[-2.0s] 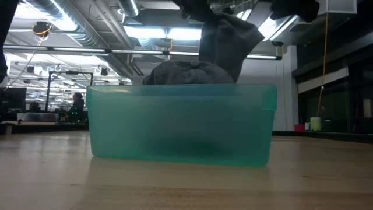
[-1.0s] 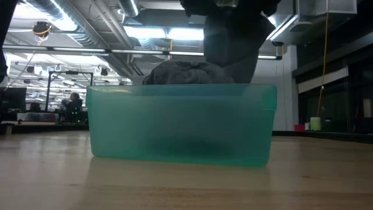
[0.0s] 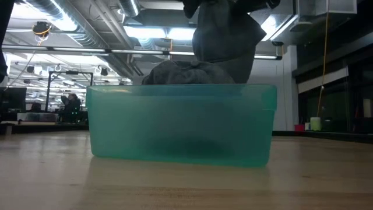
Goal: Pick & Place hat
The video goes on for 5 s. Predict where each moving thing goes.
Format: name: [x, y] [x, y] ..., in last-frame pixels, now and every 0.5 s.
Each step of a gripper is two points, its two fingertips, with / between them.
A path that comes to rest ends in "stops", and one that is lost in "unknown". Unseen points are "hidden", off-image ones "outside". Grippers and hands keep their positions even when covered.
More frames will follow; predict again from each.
gray baseball cap: [228, 44] [244, 40] [260, 36] [276, 32] [282, 38] [280, 43] [272, 45] [264, 24] [224, 23] [195, 42] [194, 54]
robot's left gripper: outside [214, 4]/[213, 2] [218, 2]/outside outside outside outside outside outside outside outside outside
robot's right gripper: [230, 12]/[233, 13] outside outside outside outside outside outside [323, 4]/[312, 20] [337, 49]/[333, 54] [347, 72]/[345, 73] [346, 74]/[344, 76]

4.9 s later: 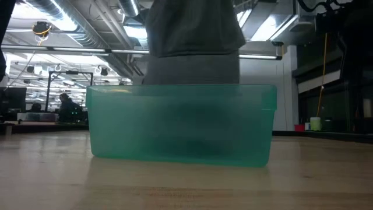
gray baseball cap: [194, 51] [194, 67] [191, 78] [189, 86] stops
robot's left gripper: outside [202, 16]/[203, 14] [190, 41]/[190, 37] [186, 59]/[185, 47] [186, 63]/[185, 43] [187, 61]/[188, 42] [205, 24]/[203, 2] [229, 13]/outside [236, 10]/outside [242, 1]/outside [242, 1]/outside
robot's right gripper: [346, 74]/[344, 76] [344, 74]/[343, 76] [341, 74]/[340, 75] [336, 73]/[334, 74] [335, 73]/[331, 73] [335, 73]/[333, 74] [325, 68]/[324, 70] [306, 18]/[295, 31] outside/[321, 5] [338, 6]/[316, 18] [326, 32]/[308, 40]

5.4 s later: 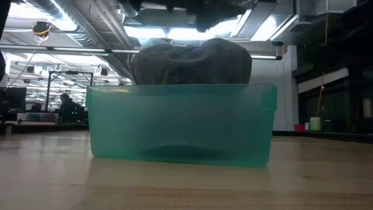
robot's left gripper: [244, 10]/outside [171, 18]/[167, 6] [119, 30]/[108, 18] [110, 41]/[98, 31] [97, 50]/[85, 42] [99, 53]/[88, 46] stops

